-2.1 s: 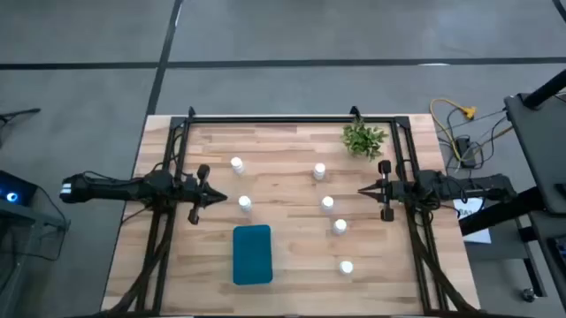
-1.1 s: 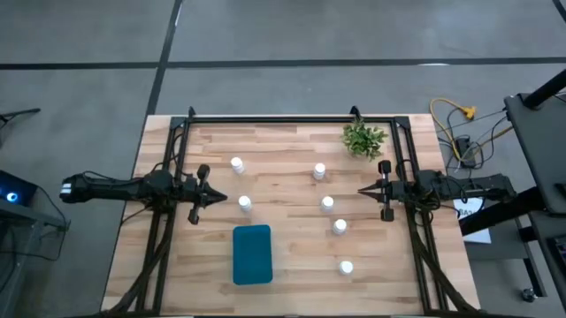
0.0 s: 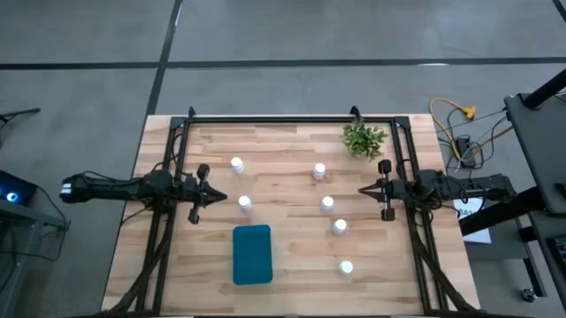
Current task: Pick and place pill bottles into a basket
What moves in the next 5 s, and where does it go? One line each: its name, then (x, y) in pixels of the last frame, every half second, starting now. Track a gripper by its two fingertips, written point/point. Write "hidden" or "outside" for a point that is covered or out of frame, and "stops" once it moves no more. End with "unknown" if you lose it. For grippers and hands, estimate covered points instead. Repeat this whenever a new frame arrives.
robot's right gripper: (358, 191)/(358, 191) (360, 189)/(360, 189) (366, 183)/(366, 183) (379, 177)/(379, 177) (363, 199)/(363, 199) (345, 203)/(345, 203) (352, 212)/(352, 212) (361, 235)/(361, 235) (359, 246)/(359, 246) (361, 251)/(361, 251) (361, 257)/(361, 257)

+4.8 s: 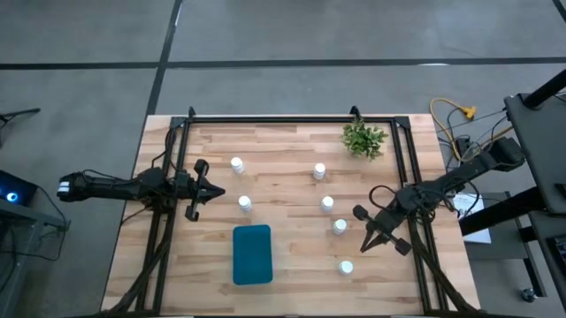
robot's right gripper: (361, 253)/(361, 253) (358, 261)/(358, 261) (355, 262)/(355, 262) (353, 260)/(353, 260) (357, 260)/(357, 260) (361, 264)/(361, 264) (362, 265)/(362, 265) (360, 267)/(360, 267) (360, 269)/(360, 266) (359, 275)/(358, 262) (353, 274)/(354, 259)

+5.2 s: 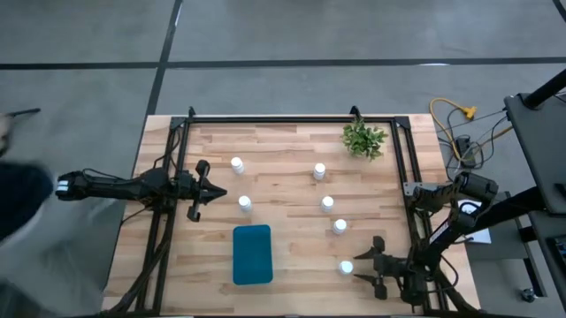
white pill bottle: (346, 268) (345, 267) (344, 267) (343, 266) (342, 264) (337, 257) (325, 243) (314, 228) (310, 192) (294, 197) (297, 201)
robot's left gripper: (228, 194)/(228, 194) (228, 194)/(228, 194) (228, 193)/(228, 193) (228, 193)/(228, 193) (228, 193)/(228, 193) (228, 193)/(228, 193) (229, 191)/(229, 191) (229, 187)/(229, 191) (229, 172)/(229, 182) (248, 176)/(248, 188) (265, 185)/(265, 197)
robot's right gripper: (353, 274)/(353, 259) (351, 273)/(351, 258) (346, 273)/(347, 257) (340, 276)/(340, 261) (339, 272)/(339, 262) (334, 265)/(334, 256) (322, 249)/(322, 240) (310, 227)/(311, 220) (309, 188)/(311, 182) (293, 196)/(294, 188) (305, 208)/(304, 200)

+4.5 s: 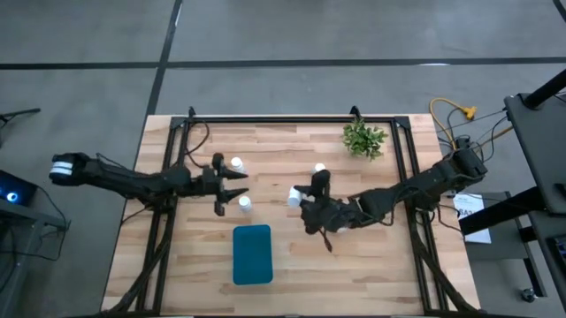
white pill bottle: (294, 197) (297, 201) (299, 205) (300, 208) (299, 208) (299, 208) stops
robot's left gripper: (248, 176)/(248, 188) (265, 185)/(265, 197) (283, 195)/(282, 207) (292, 198)/(291, 210) (297, 202)/(296, 214) (300, 200)/(300, 211) (300, 199)/(300, 211) (300, 199)/(300, 211) (300, 199)/(300, 211) (300, 199)/(300, 209) (295, 201)/(294, 210)
robot's right gripper: (293, 196)/(294, 188) (305, 208)/(304, 200) (309, 213)/(308, 205) (310, 213)/(309, 205) (309, 213)/(308, 206) (309, 213)/(307, 206) (306, 215)/(304, 207) stops

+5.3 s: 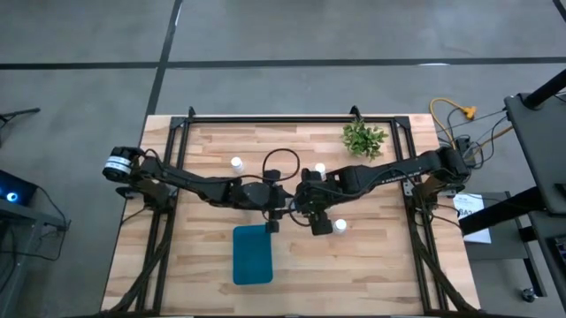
white pill bottle: (293, 205) (279, 210) (270, 219) (260, 228) (251, 235) (248, 233) (245, 235) stops
robot's left gripper: (295, 198)/(295, 207) (281, 204)/(280, 214) (271, 211)/(270, 221) (259, 220)/(259, 229) (254, 228)/(254, 238) (249, 227)/(250, 237) (245, 229)/(246, 238) stops
robot's right gripper: (304, 216)/(302, 203) (300, 217)/(298, 204) (281, 217)/(279, 203) (281, 214)/(279, 202) (282, 213)/(281, 204) stops

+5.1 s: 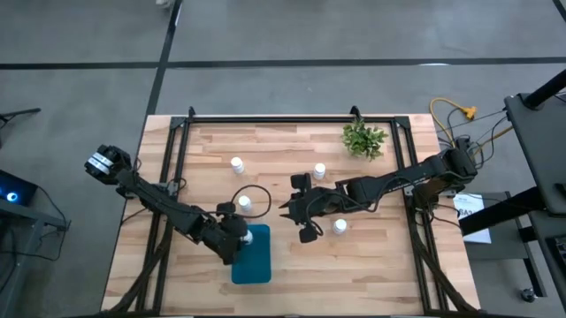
robot's left gripper: (246, 230)/(247, 242) (246, 230)/(247, 241) (246, 232)/(247, 240) (245, 233)/(246, 241) (243, 232)/(244, 240) (242, 229)/(244, 242) (246, 230)/(247, 244) (249, 208)/(251, 222) (235, 171)/(243, 185) (229, 166)/(237, 179) (229, 165)/(238, 178)
robot's right gripper: (280, 214)/(280, 208) (280, 214)/(280, 209) (280, 214)/(280, 209) (280, 214)/(280, 209) (280, 214)/(280, 209) (280, 214)/(280, 209) (280, 213)/(280, 209) (280, 213)/(279, 209) (281, 212)/(281, 208) (304, 204)/(304, 200) (330, 205)/(331, 202)

